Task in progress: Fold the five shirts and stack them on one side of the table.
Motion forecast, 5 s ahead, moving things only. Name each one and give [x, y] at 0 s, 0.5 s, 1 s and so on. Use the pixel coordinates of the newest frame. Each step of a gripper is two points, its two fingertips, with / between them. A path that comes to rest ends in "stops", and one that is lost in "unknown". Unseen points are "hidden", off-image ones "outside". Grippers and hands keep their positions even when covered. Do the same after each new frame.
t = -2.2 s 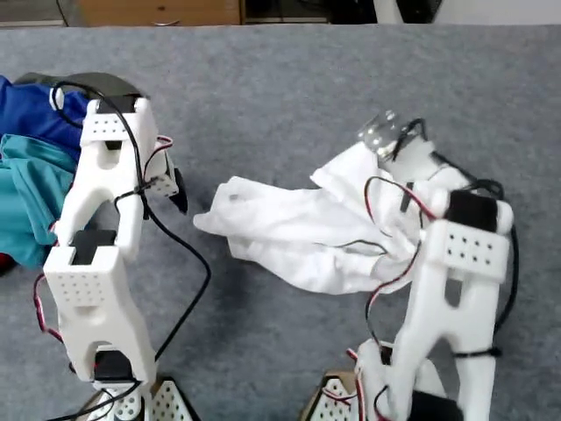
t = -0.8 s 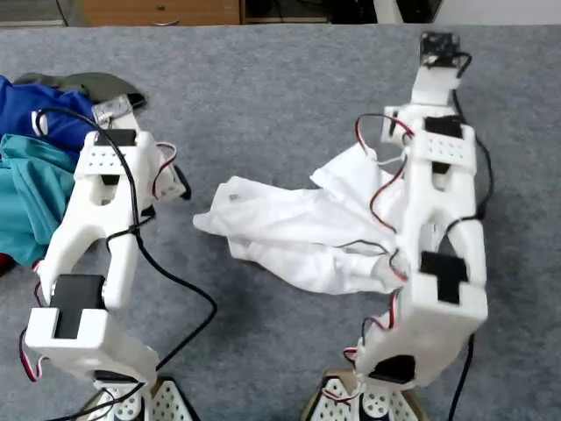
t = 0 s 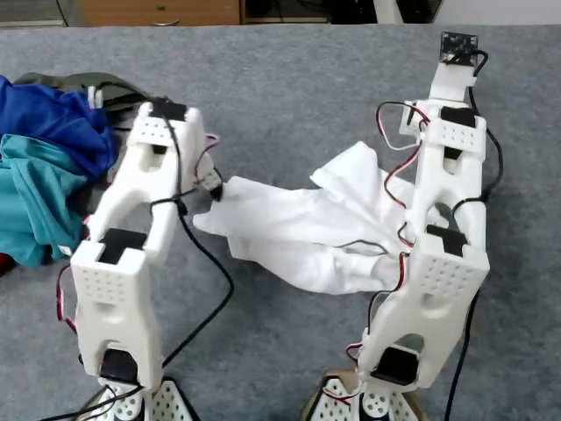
left gripper: [184, 213]/[217, 198] [188, 232]/[220, 215] [181, 243]/[213, 230] [174, 262]/[209, 258] [174, 270]/[208, 266] [184, 275]/[219, 275] [203, 271]/[218, 272] [185, 224]/[207, 221] [163, 183]/[195, 175] [156, 210]/[187, 196] [161, 212]/[188, 194]

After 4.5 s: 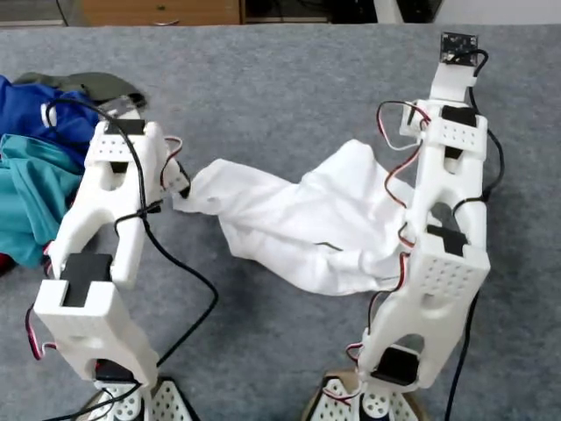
white printed T-shirt: [324, 221] [324, 221] [324, 221] [324, 221] [324, 221] [324, 222] [322, 222] [319, 223] [316, 224] [316, 224] [315, 232]
left gripper: [156, 210]/[187, 196] [161, 212]/[188, 194] [166, 213]/[189, 193] [169, 212]/[187, 194] [170, 213]/[184, 198] [170, 202]/[181, 192] [165, 198]/[175, 191] [159, 204]/[168, 199] [153, 210]/[161, 207] [152, 211]/[160, 209] [147, 211]/[155, 208]
right gripper: [426, 180]/[452, 184] [426, 180]/[452, 184] [426, 180]/[452, 184] [426, 180]/[452, 184] [426, 180]/[452, 184] [427, 179]/[453, 183] [422, 175]/[448, 177] [414, 169]/[440, 168] [407, 163]/[432, 160] [379, 201]/[414, 192] [370, 241]/[410, 227]

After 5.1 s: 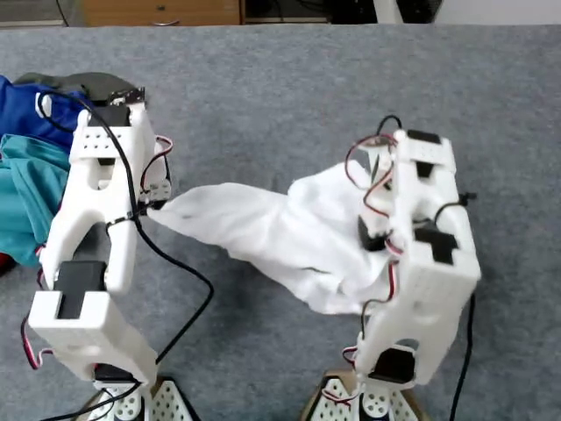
left gripper: [146, 210]/[154, 208] [144, 209]/[153, 206] [145, 199]/[154, 196] [152, 211]/[160, 208] stops
right gripper: [370, 248]/[410, 233] [397, 234]/[430, 221] [397, 177]/[430, 168] [361, 172]/[392, 158] [364, 175]/[387, 161] [363, 175]/[386, 162] [363, 175]/[386, 163] [360, 177]/[386, 163] [357, 179]/[386, 164] [356, 179]/[386, 164] [356, 174]/[386, 158]

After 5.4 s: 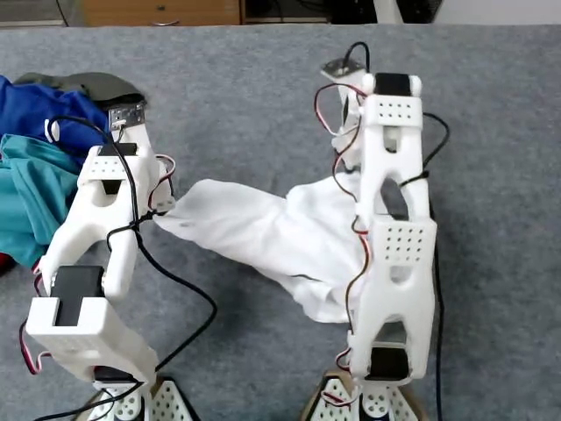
white printed T-shirt: [311, 239] [311, 239] [311, 239] [309, 234] [301, 210] [292, 186] [309, 166] [430, 163] [430, 145] [219, 167] [288, 200]
left gripper: [151, 216]/[160, 212] [151, 216]/[160, 212] [151, 216]/[160, 212] [141, 204]/[149, 201] [90, 146]/[97, 143] [40, 88]/[45, 85] [0, 43]/[6, 39] [0, 54]/[17, 43] [4, 84]/[46, 75] outside [13, 118]/[51, 112]
right gripper: [355, 170]/[386, 156] [349, 187]/[377, 172] [350, 187]/[366, 178] [350, 185]/[359, 180] outside outside outside [549, 19]/[559, 13] [421, 4]/[437, 0] [279, 3]/[295, 0] [388, 68]/[400, 64]

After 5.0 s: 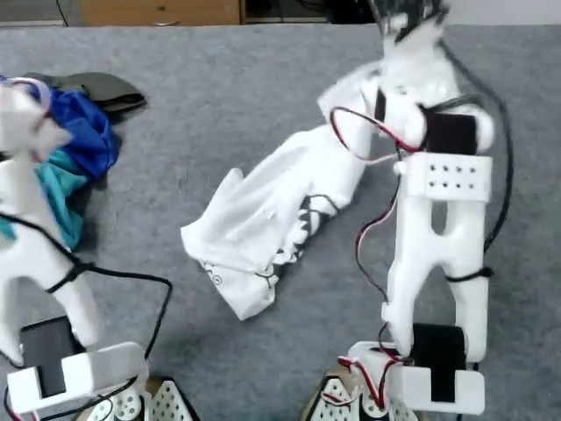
left gripper: [13, 118]/[51, 112] [123, 188]/[160, 182] [198, 237]/[235, 232] [217, 241]/[251, 238] [229, 226]/[263, 223] [236, 228]/[271, 226] [231, 228]/[245, 228] [230, 235]/[239, 236] [228, 218]/[238, 219] [227, 201]/[237, 201] [217, 175]/[228, 175]
right gripper: [388, 68]/[400, 64] [408, 120]/[418, 119] [419, 152]/[430, 152] stops

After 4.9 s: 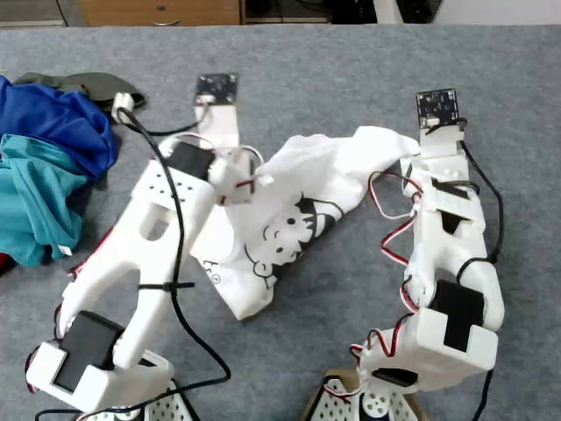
white printed T-shirt: [282, 203] [285, 145] [307, 118] [309, 160] [311, 202] [288, 123] [270, 107] [282, 137] [294, 167] [307, 153] [320, 140]
left gripper: [226, 188]/[237, 188] [149, 86]/[160, 83] [0, 46]/[3, 42] [3, 87]/[8, 82] [5, 127]/[14, 123] [80, 39]/[90, 36] [76, 23]/[88, 19] [38, 75]/[45, 70] [0, 127]/[2, 121] [14, 144]/[21, 139] [28, 160]/[40, 157]
right gripper: [419, 152]/[430, 152] [479, 67]/[491, 68] outside outside outside outside outside outside outside outside [552, 3]/[559, 4]

